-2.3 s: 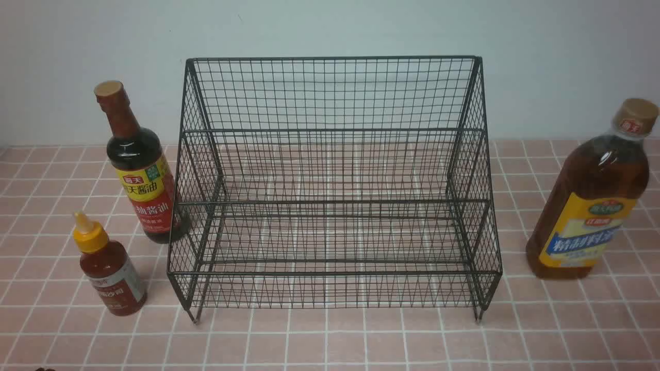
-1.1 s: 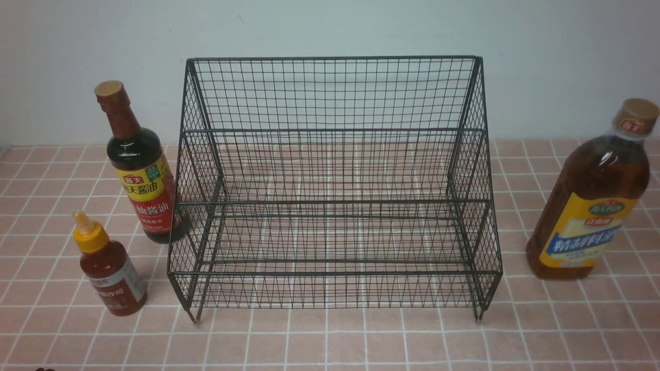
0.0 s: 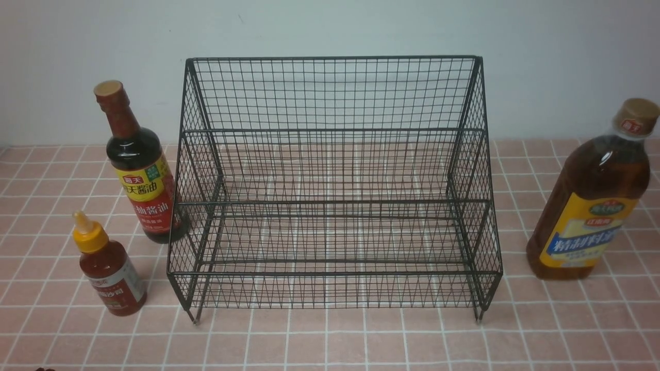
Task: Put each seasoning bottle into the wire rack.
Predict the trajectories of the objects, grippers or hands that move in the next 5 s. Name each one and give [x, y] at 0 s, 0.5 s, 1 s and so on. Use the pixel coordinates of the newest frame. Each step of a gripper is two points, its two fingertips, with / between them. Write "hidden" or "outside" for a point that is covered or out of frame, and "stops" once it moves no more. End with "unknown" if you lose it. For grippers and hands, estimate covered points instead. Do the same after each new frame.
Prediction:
amber cooking wine bottle: [591, 201] [591, 201] [594, 201] [622, 49] [529, 36] [455, 32] [456, 63] [445, 100] [433, 125] [429, 124] [427, 124]
robot's right gripper: outside [620, 79]/outside [605, 107]/[636, 107] outside outside outside outside [440, 1]/outside [413, 38]/[441, 33] outside outside

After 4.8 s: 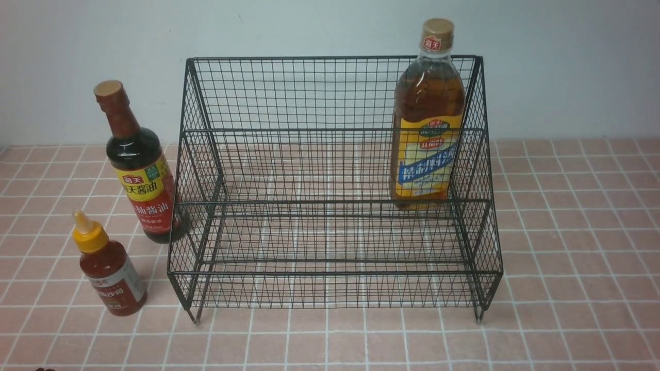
robot's left gripper: outside outside outside outside outside outside outside outside outside outside [6, 316]/[6, 316]

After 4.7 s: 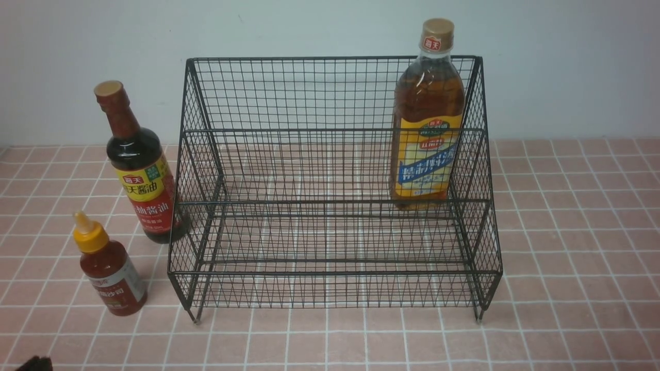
red sauce bottle with yellow cap: [110, 271] [110, 271] [110, 271] [110, 271] [110, 271] [109, 271] [106, 246] [74, 193] [109, 185] [200, 203] [230, 231]
robot's left gripper: [44, 369]/[44, 369] outside outside [60, 183]/[84, 181] [56, 200]/[106, 192] [78, 223]/[118, 217] [97, 206]/[121, 206] [41, 126]/[71, 128] [82, 101]/[112, 106] [205, 130]/[229, 135] [226, 169]/[248, 174]

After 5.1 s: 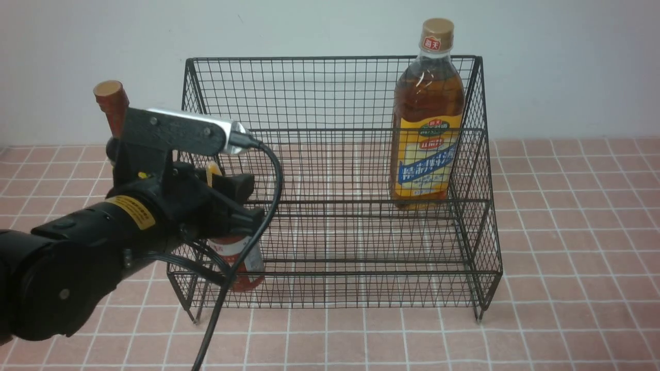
red sauce bottle with yellow cap: [233, 237] [239, 250] stops
dark soy sauce bottle: [142, 173] [142, 173] [142, 173] [142, 173] [142, 173] [142, 173] [142, 173] [143, 173] [106, 118] [59, 50] [130, 62]
robot's left gripper: [229, 180]/[251, 184] [236, 200]/[259, 206] [188, 133]/[227, 140] [19, 90]/[25, 90] [29, 91]/[75, 90] [73, 116]/[123, 117] [83, 95]/[131, 96] [106, 103]/[149, 102] [115, 98]/[136, 97] outside outside

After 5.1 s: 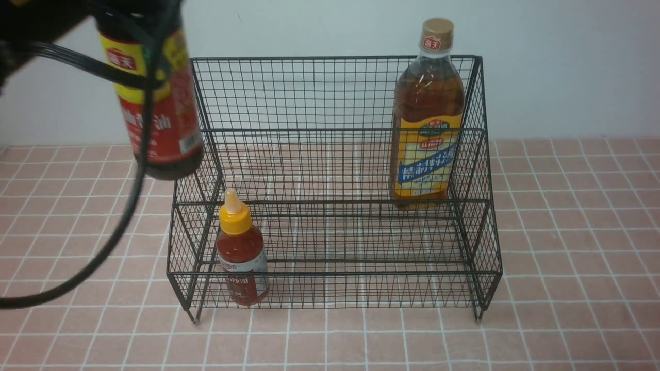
dark soy sauce bottle: [150, 68] [188, 91] [209, 106] [214, 108] [227, 129] [236, 155] [240, 169] [241, 173] [242, 174] [245, 175] [248, 175]
robot's left gripper: outside outside outside outside [223, 7]/[246, 8] [232, 82]/[254, 83] [234, 99]/[256, 101] [229, 117]/[260, 120] [223, 100]/[256, 102] [206, 50]/[242, 51] outside

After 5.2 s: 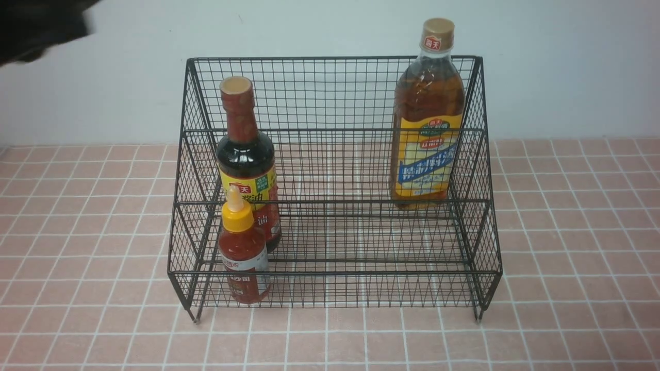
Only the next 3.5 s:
robot's left gripper: outside outside outside [9, 351]/[9, 351] outside stops

